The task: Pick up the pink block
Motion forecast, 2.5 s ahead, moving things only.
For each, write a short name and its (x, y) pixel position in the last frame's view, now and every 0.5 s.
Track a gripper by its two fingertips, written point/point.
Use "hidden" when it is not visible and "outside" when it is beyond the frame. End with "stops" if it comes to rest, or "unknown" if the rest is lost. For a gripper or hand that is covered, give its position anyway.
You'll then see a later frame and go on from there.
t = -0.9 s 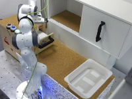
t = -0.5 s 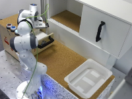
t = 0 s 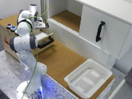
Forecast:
gripper: (39, 31)/(31, 32) (39, 31)/(31, 32) (39, 31)/(31, 32) (39, 29)/(32, 31) (35, 28)/(29, 31) (34, 30)/(27, 33)

